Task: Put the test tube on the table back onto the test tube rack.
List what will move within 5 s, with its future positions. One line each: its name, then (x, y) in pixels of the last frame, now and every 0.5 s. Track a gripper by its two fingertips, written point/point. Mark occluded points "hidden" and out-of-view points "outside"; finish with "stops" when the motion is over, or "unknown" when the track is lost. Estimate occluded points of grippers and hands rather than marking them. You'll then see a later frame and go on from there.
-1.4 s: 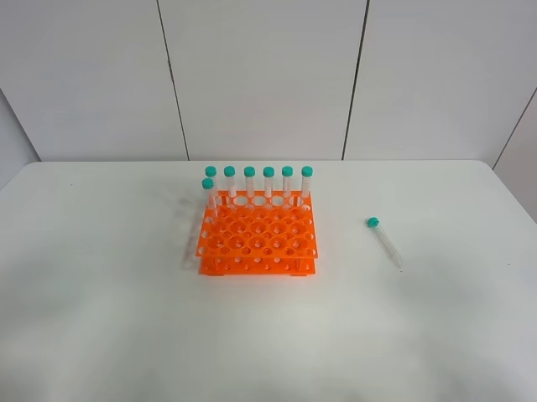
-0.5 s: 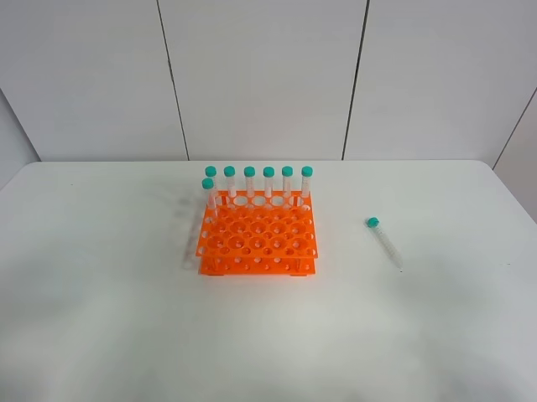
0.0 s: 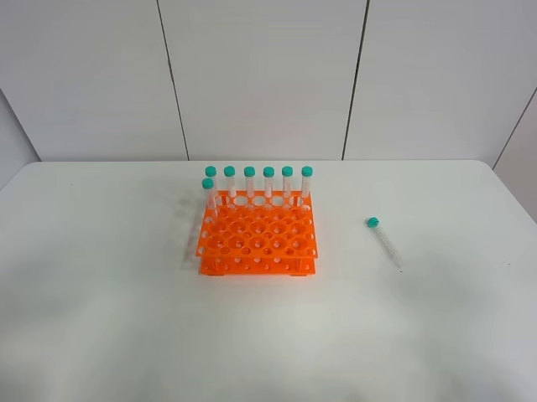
right gripper: outside outside outside (390, 217)/(439, 203) (376, 234)/(423, 222) (370, 252)/(414, 241) (368, 255)/(411, 244) (368, 256)/(410, 245) (369, 258)/(411, 248) stops

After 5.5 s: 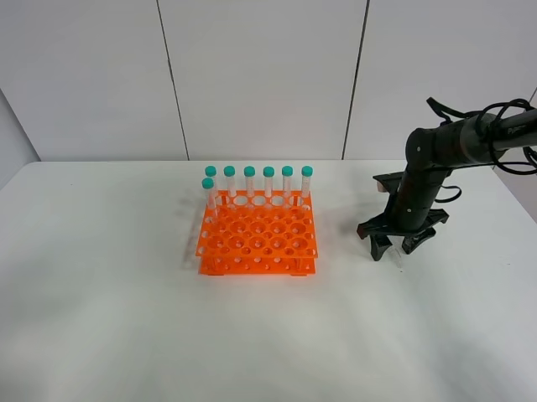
clear test tube with green cap: (385, 242) (387, 226) (391, 167) (397, 72) (285, 16) (238, 73) (265, 131) (320, 152) (305, 165) (290, 178) (288, 181)
right gripper: (376, 260)/(407, 253) (388, 242)/(398, 238) (391, 184)/(401, 181) (396, 99)/(407, 95) (291, 45)/(303, 46) (237, 95)/(251, 87) (255, 147)/(272, 132) (309, 167)/(327, 155) (295, 182)/(314, 169) (282, 196)/(300, 183) (280, 198)/(298, 186)

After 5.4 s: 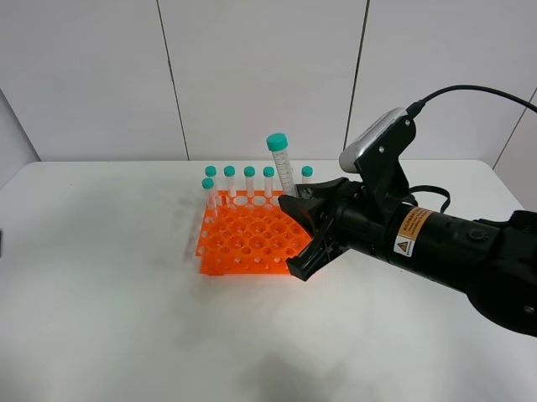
left gripper: outside (157, 161)/(104, 127) (260, 128)/(218, 108) (309, 156)/(276, 138) (321, 159)/(289, 140) (323, 163)/(295, 144) (312, 162)/(294, 150) (305, 157)/(296, 153) stops
right gripper: (280, 199)/(298, 186) (280, 200)/(298, 188) (281, 203)/(299, 191) (283, 206)/(299, 194) (282, 206)/(299, 193) (281, 203)/(298, 191) (280, 201)/(298, 188) (276, 206)/(301, 185) (266, 216)/(308, 178) (273, 231)/(319, 188) (301, 251)/(333, 221)

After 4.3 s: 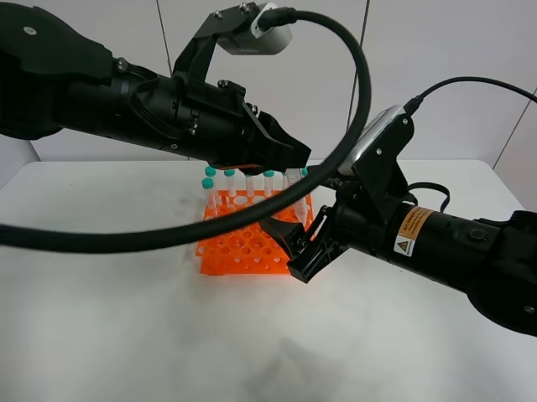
right gripper: (261, 222)/(312, 173) (289, 242)/(327, 206) (317, 262)/(341, 239) (345, 282)/(356, 272) (402, 243)/(405, 229) (446, 228)/(449, 209) (453, 222)/(456, 205) (475, 191)/(477, 180) outside outside outside

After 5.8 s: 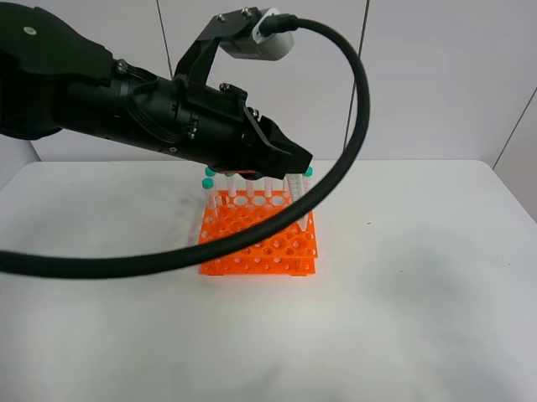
clear test tube with green cap: (295, 186) (295, 187) (296, 189) (267, 180) (252, 181) (237, 181) (230, 187) stops
left gripper: (309, 163)/(300, 159) (309, 164)/(300, 160) (310, 167)/(301, 162) (277, 161)/(271, 156) (267, 166)/(261, 161) (258, 171)/(252, 167) (253, 176)/(248, 172) (253, 179)/(247, 175) (250, 177)/(244, 173) stops

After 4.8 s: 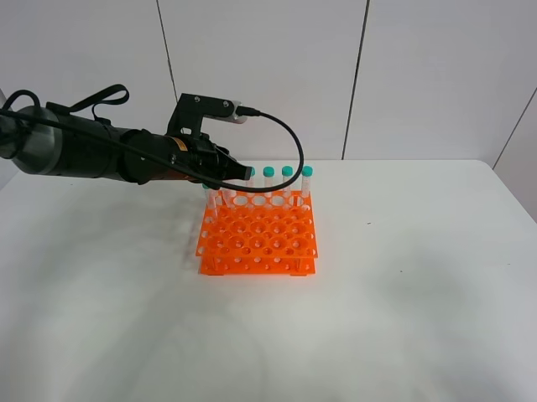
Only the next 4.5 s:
clear test tube with green cap: (227, 187) (228, 190) (229, 194) (230, 195) (229, 196) (229, 196) (230, 199) (231, 204) stops
left gripper: (248, 174)/(243, 170) (250, 178)/(244, 174) (252, 182)/(246, 178) (252, 184)/(246, 180) (251, 184)/(245, 180) (251, 184)/(245, 180) (251, 187)/(245, 183) (252, 192)/(246, 188) (252, 194)/(246, 189) (253, 197)/(247, 193)

